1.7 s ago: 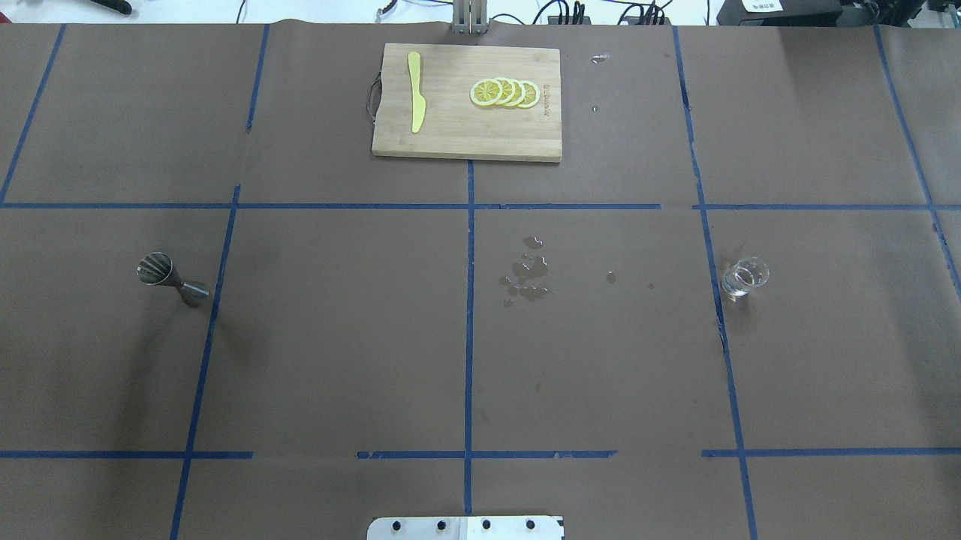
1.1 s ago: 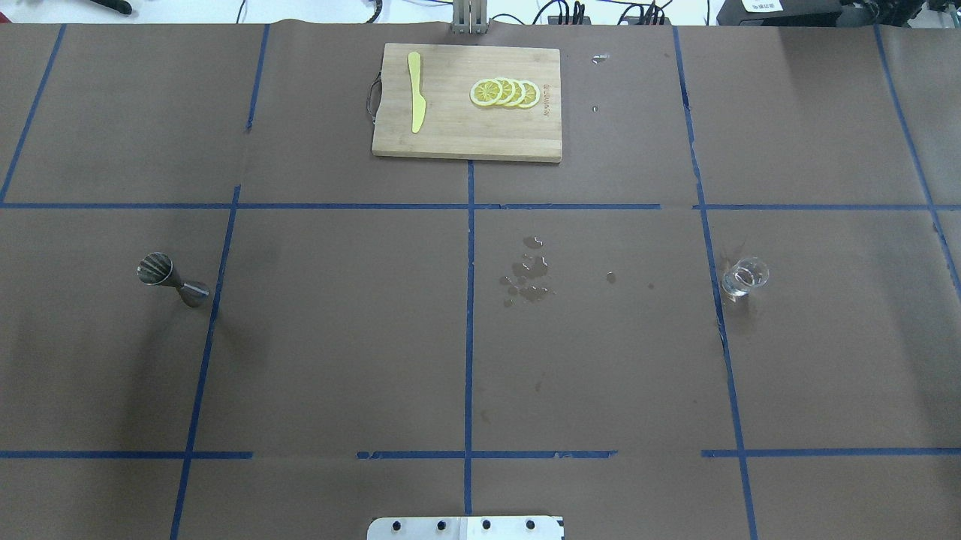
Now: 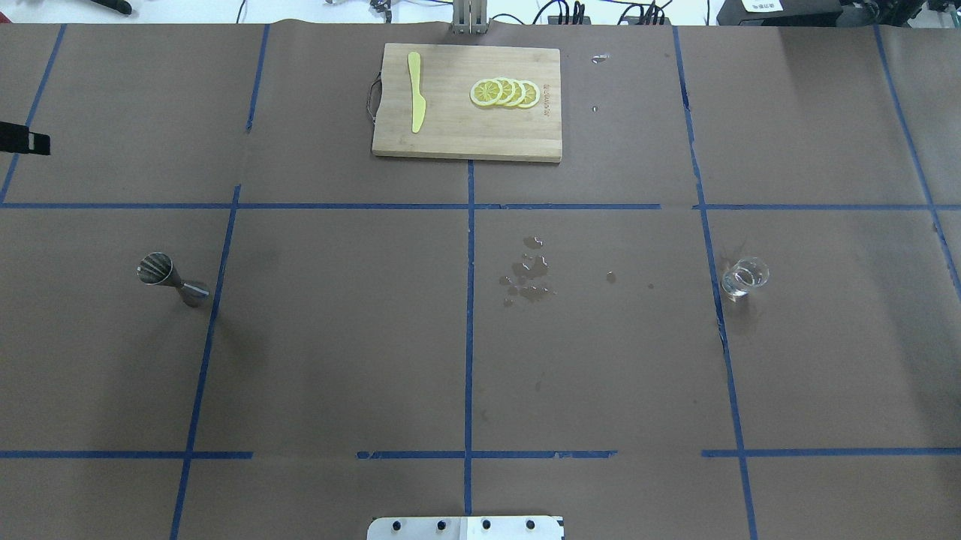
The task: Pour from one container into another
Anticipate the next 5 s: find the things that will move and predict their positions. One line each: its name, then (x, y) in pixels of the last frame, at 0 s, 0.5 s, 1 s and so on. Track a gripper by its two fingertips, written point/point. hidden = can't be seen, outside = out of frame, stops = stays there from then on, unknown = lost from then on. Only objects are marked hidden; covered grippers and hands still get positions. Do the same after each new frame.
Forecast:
robot's left gripper: (14, 174)/(85, 174) (87, 279)/(154, 270) (115, 324)/(180, 314) (138, 316)/(199, 308) (153, 309)/(210, 302) (151, 297)/(204, 291) (152, 282)/(203, 275) (163, 273)/(209, 266) (162, 269)/(200, 263) (164, 267)/(189, 263) (173, 254)/(186, 251)
robot's right gripper: outside outside outside (951, 226)/outside (910, 250)/outside (896, 259)/outside (895, 260)/outside (895, 260)/outside (895, 261)/outside (895, 261)/outside (898, 268)/outside

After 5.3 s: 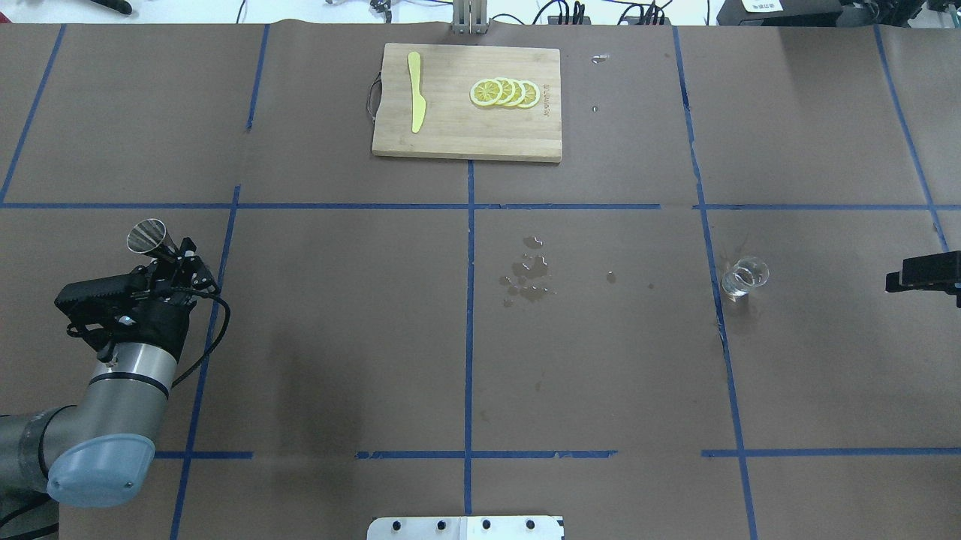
steel jigger: (171, 253) (188, 238) (198, 233) (221, 237) stops
robot's left gripper: (176, 241)/(191, 239) (195, 223)/(210, 222) (211, 219)/(225, 218) (229, 221)/(243, 221) stops
robot's right gripper: (885, 285)/(951, 299) (837, 296)/(899, 301) (789, 308)/(848, 310) (753, 305)/(813, 302) (735, 295)/(794, 290) (713, 292)/(771, 284) (719, 293)/(775, 282) (718, 276)/(774, 266) (714, 270)/(769, 261) (707, 271)/(762, 262) (708, 271)/(761, 262)

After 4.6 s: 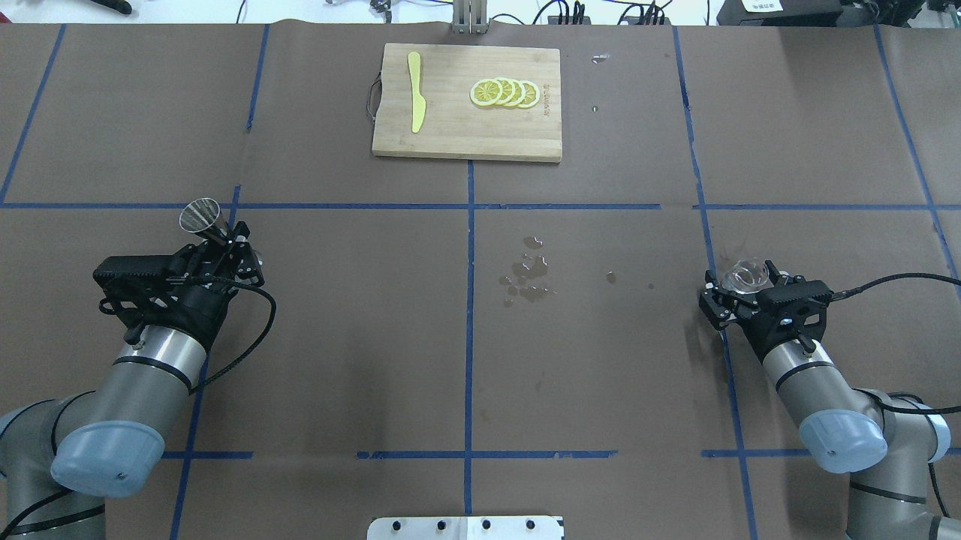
steel jigger: (225, 239) (225, 239) (225, 239) (226, 239) (226, 240) (228, 240) (286, 247) (367, 256) (432, 260) (473, 264) (502, 265)
small clear glass cup: (743, 279) (743, 279) (743, 279) (743, 279) (743, 280) (743, 268) (743, 239) (742, 207) (720, 191) (676, 187) (629, 192)
robot's left gripper: (230, 225)/(245, 224) (231, 224)/(245, 224) (231, 225)/(245, 224) (231, 225)/(245, 224) (231, 225)/(246, 225) (233, 225)/(247, 225) (260, 227)/(274, 227) (368, 240)/(381, 243) (441, 249)/(454, 255) (476, 254)/(487, 263) (508, 257)/(519, 266)
robot's right gripper: (707, 271)/(761, 262) (708, 271)/(761, 262) (709, 271)/(761, 263) (712, 271)/(758, 264) (719, 271)/(748, 265) (716, 265)/(744, 260) (716, 234)/(745, 229) (714, 206)/(744, 197) (695, 194)/(725, 178) (652, 195)/(683, 176) (610, 202)/(640, 182)

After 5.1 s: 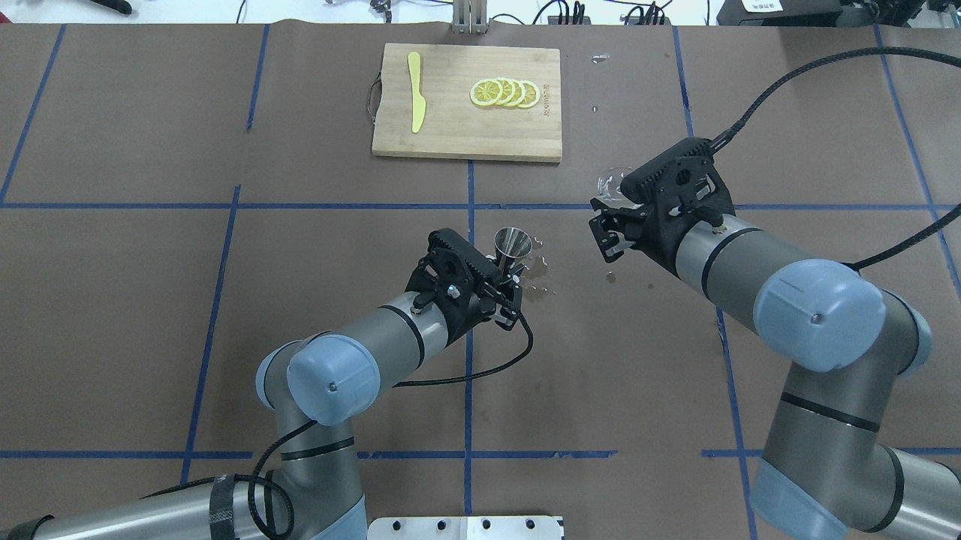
small clear glass cup: (616, 193) (589, 199) (572, 203) (568, 209) (560, 216) (553, 218) (548, 212) (544, 203) (545, 195) (546, 188) (543, 184)
robot's right gripper: (594, 202)/(624, 182) (553, 209)/(584, 188) (553, 213)/(584, 192) (552, 218)/(581, 194) (543, 227)/(571, 201) (542, 230)/(568, 201) (531, 219)/(555, 189) (532, 209)/(553, 176) (542, 201)/(561, 168) (546, 196)/(562, 162) (539, 190)/(554, 154)

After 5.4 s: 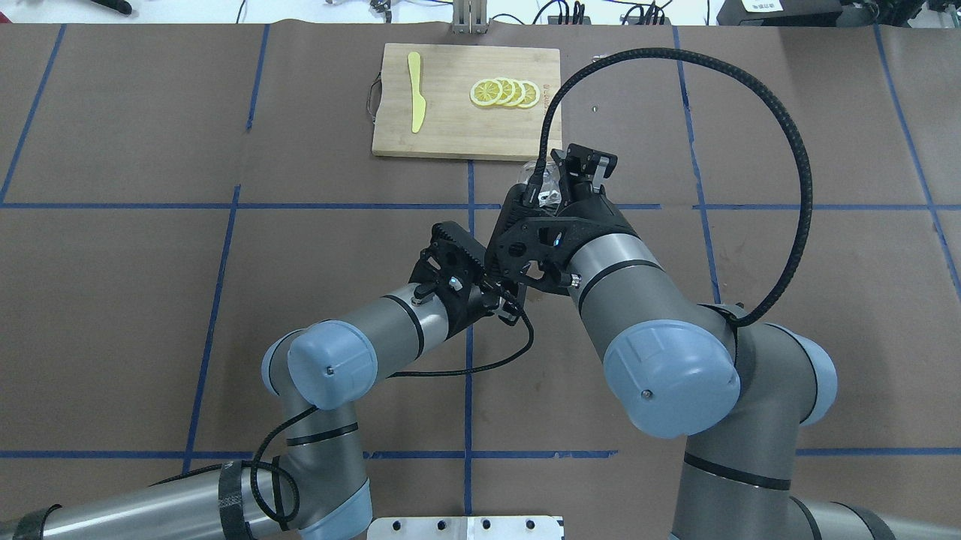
steel jigger: hidden hidden hidden (492, 230) (446, 197) (372, 175) (283, 180) (189, 196) (167, 212) (144, 228) (146, 247)
small clear glass cup: (542, 183) (541, 178) (555, 167) (586, 154) (671, 134) (771, 136) (819, 169) (850, 169) (854, 178) (859, 188) (847, 201)
robot's left gripper: (518, 256)/(529, 265) (518, 254)/(529, 263) (518, 245)/(528, 254) (504, 225)/(515, 233) (458, 191)/(469, 198) (386, 169)/(398, 175) (287, 174)/(299, 179) (195, 190)/(208, 192) (119, 178)/(132, 177) (125, 201)/(138, 199) (167, 239)/(181, 238)
robot's right gripper: (539, 189)/(553, 153) (534, 186)/(555, 152) (533, 178)/(562, 148) (562, 163)/(599, 140) (647, 139)/(686, 123) (742, 143)/(779, 130) (788, 182)/(824, 173) (814, 174)/(850, 172) (829, 180)/(863, 186) (828, 184)/(861, 192) (809, 196)/(842, 203)

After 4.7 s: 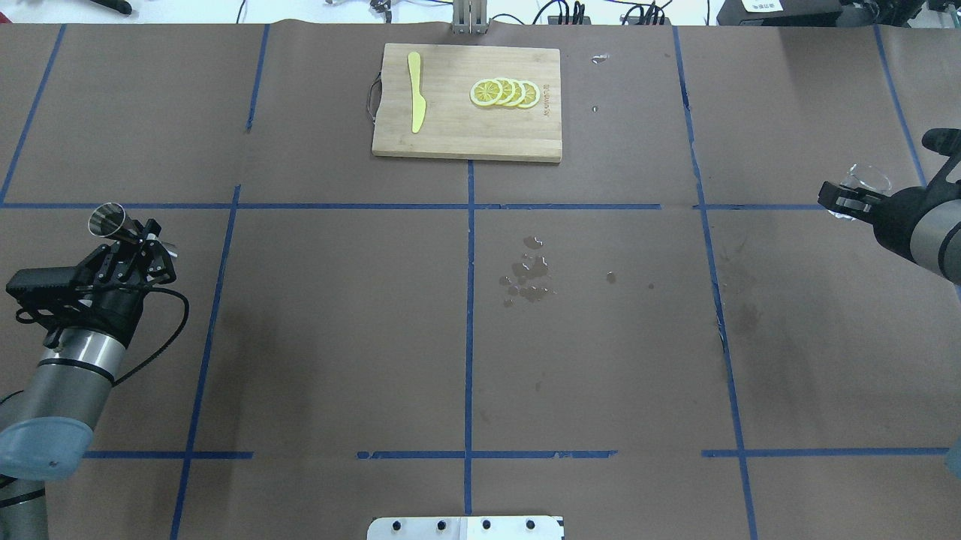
steel jigger: (134, 235) (155, 256) (172, 272) (178, 276) stops
small clear glass cup: (860, 192) (836, 208) (818, 220) (814, 223) (811, 227) (810, 228) (802, 237) (793, 250) (783, 263) (771, 291) (764, 310)
robot's left gripper: (143, 222)/(157, 221) (176, 246)/(190, 246) (178, 255)/(191, 255) (183, 258)/(197, 258) (181, 258)/(204, 258) (170, 262)/(214, 263) (162, 277)/(217, 280) (151, 296)/(206, 302) (140, 320)/(195, 331) (129, 336)/(186, 350) (125, 345)/(188, 366)
robot's right gripper: (823, 187)/(857, 195) (794, 205)/(827, 212) (781, 214)/(814, 220) (776, 218)/(808, 224) (775, 220)/(807, 226) (772, 222)/(804, 228) (763, 232)/(795, 236) (754, 246)/(786, 250) (750, 257)/(781, 260) (738, 280)/(769, 284) (736, 298)/(766, 301)

